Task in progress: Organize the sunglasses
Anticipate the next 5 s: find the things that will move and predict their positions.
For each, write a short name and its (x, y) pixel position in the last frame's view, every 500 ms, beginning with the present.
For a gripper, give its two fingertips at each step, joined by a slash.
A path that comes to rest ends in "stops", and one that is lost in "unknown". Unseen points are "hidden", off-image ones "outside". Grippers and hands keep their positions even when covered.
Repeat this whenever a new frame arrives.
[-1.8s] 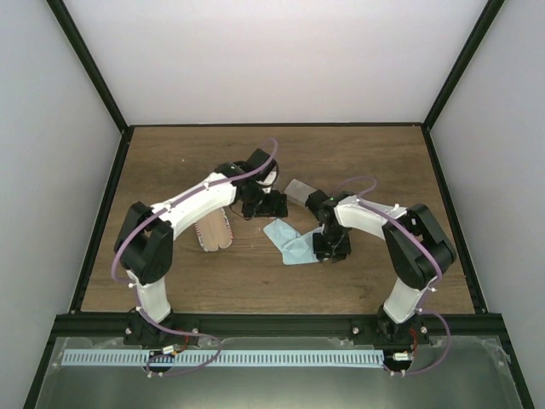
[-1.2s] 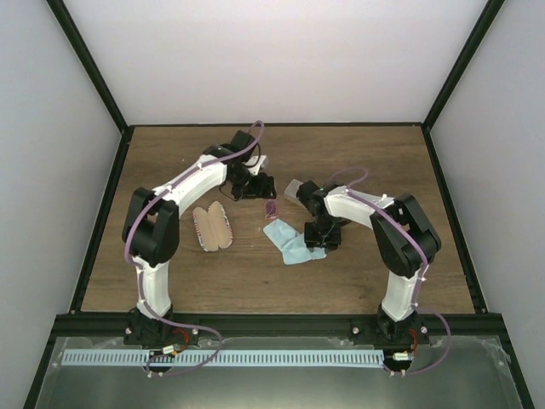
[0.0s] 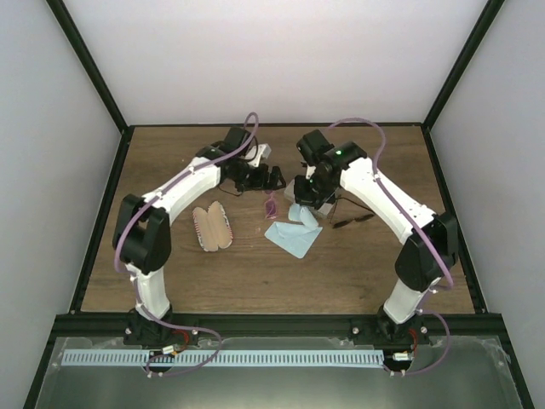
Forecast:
light blue square cleaning cloth: (303, 216) (299, 233) (295, 246) (284, 232) (275, 218) (277, 200) (278, 182) (278, 179) stops
left gripper: (285, 186)/(278, 169) (287, 179)/(276, 163) (283, 182)/(272, 167) (270, 186)/(259, 173) (260, 188)/(249, 178) (265, 189)/(258, 181) (271, 190)/(267, 183) (273, 193)/(269, 187) (275, 196)/(271, 191) stops
right gripper: (297, 204)/(296, 200) (297, 222)/(297, 219) (294, 234)/(293, 231) (284, 221)/(283, 218) (277, 206)/(275, 204) (279, 187)/(277, 185) (280, 169)/(278, 166) (280, 165)/(278, 162) (279, 162)/(278, 159) stops

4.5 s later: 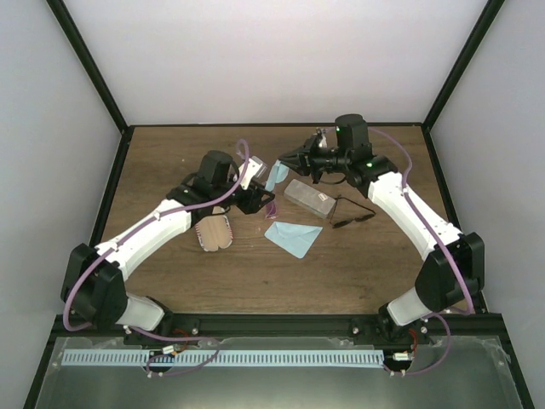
light blue square cleaning cloth: (278, 175) (278, 175) (278, 174) (278, 174) (279, 184) (284, 205) (284, 223) (288, 240) (295, 255) stops
left gripper: (275, 198)/(272, 192) (276, 198)/(272, 192) (274, 192)/(271, 187) (272, 185)/(270, 182) (268, 192)/(266, 189) (263, 204)/(262, 201) (269, 222)/(268, 219) (272, 246)/(272, 243) (276, 259)/(275, 256) (281, 259)/(281, 255) (288, 267)/(289, 259)
right gripper: (279, 160)/(278, 158) (279, 159)/(278, 157) (279, 159)/(278, 157) (279, 159)/(278, 157) (282, 171)/(280, 168) (289, 198)/(288, 196) (294, 219)/(293, 217) (302, 240)/(300, 238) (314, 262)/(309, 258) (326, 267)/(315, 259) (324, 260)/(318, 253)

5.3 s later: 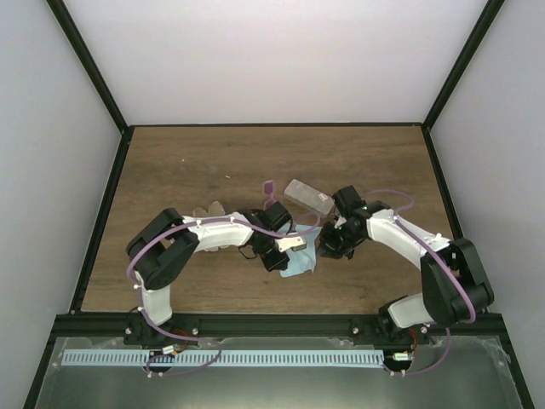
light blue square cleaning cloth: (298, 255) (296, 255) (295, 258) (289, 266) (286, 265) (286, 264) (286, 264) (287, 264) (290, 265) (295, 266) (297, 267)
light blue triangular cloth: (294, 238) (293, 238) (290, 241) (286, 247) (284, 248) (284, 248) (284, 248) (284, 248) (285, 247) (286, 247) (283, 244)
left gripper: (287, 268)/(289, 260) (282, 269)/(285, 261) (275, 276)/(281, 263) (273, 280)/(282, 265) (279, 250)/(287, 232) (272, 253)/(277, 234) (271, 258)/(275, 238) (268, 260)/(271, 240) (268, 261)/(272, 241) (281, 252)/(284, 232) (287, 240)/(290, 222)
right gripper: (322, 256)/(318, 248) (318, 245)/(312, 239) (319, 242)/(313, 237) (324, 247)/(317, 242) (322, 245)/(313, 237) (311, 251)/(306, 234) (305, 254)/(301, 234) (303, 255)/(298, 235) (306, 257)/(300, 237) (313, 264)/(307, 244) (316, 264)/(310, 244)

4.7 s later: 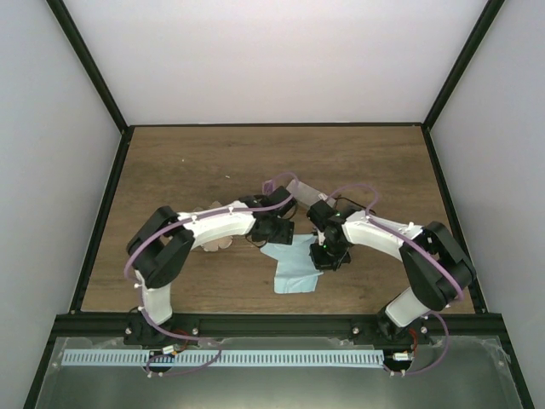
light blue triangular cloth: (285, 246) (280, 242) (275, 238) (271, 235) (272, 235) (261, 234) (255, 233) stops
left gripper: (290, 244)/(294, 225) (284, 237)/(287, 220) (278, 231)/(280, 214) (274, 227)/(276, 211) (285, 237)/(287, 220) (272, 234)/(274, 216) (276, 217)/(277, 197) (288, 230)/(289, 211) (293, 243)/(295, 225) (291, 247)/(293, 229) (290, 248)/(291, 231)
right gripper: (317, 268)/(310, 248) (316, 261)/(310, 240) (314, 253)/(310, 232) (313, 249)/(310, 227) (309, 258)/(307, 236) (310, 258)/(308, 236) (306, 238)/(307, 218) (313, 238)/(310, 219) (316, 243)/(311, 224) (315, 246)/(310, 226) (314, 247)/(309, 228)

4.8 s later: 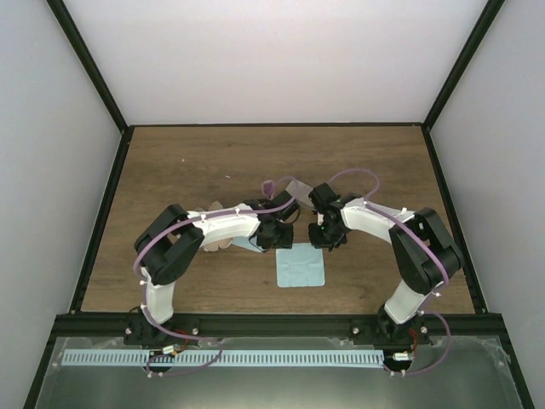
left gripper: (290, 248)/(292, 230) (288, 249)/(290, 232) (285, 249)/(288, 239) (283, 250)/(285, 246) (283, 249)/(285, 246) (284, 250)/(287, 247) (284, 250)/(286, 246) (282, 257)/(285, 253) (281, 262)/(284, 258) (282, 268)/(284, 264) (281, 272)/(284, 268)
right gripper: (314, 247)/(309, 228) (314, 247)/(309, 228) (314, 247)/(311, 237) (315, 247)/(313, 244) (316, 247)/(313, 244) (317, 246)/(314, 243) (317, 254)/(314, 251) (319, 258)/(316, 255) (320, 261)/(318, 258) (321, 266)/(318, 262) (321, 269)/(318, 266)

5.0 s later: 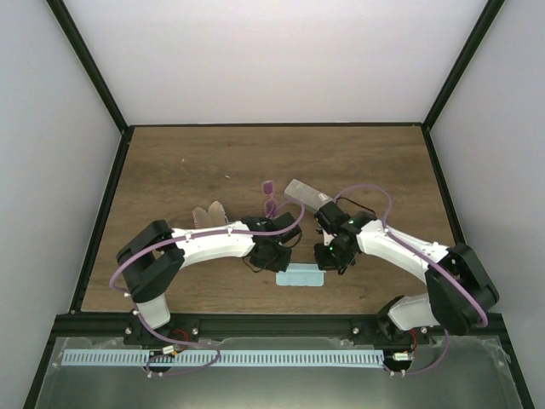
left gripper: (281, 272)/(284, 268) (280, 273)/(283, 269) (280, 273)/(283, 270) (280, 273)/(284, 270) (283, 271)/(289, 258) (275, 246)/(277, 227) (260, 229)/(260, 209) (280, 256)/(284, 236) (272, 254)/(280, 240) (241, 231)/(254, 227) (236, 227)/(250, 222)
right gripper: (321, 269)/(318, 266) (322, 274)/(320, 271) (322, 277)/(320, 273) (321, 280)/(318, 274) (318, 274)/(313, 258) (316, 270)/(311, 250) (309, 265)/(306, 245) (310, 271)/(305, 251) (309, 269)/(304, 249) (305, 261)/(302, 241) (307, 259)/(303, 239)

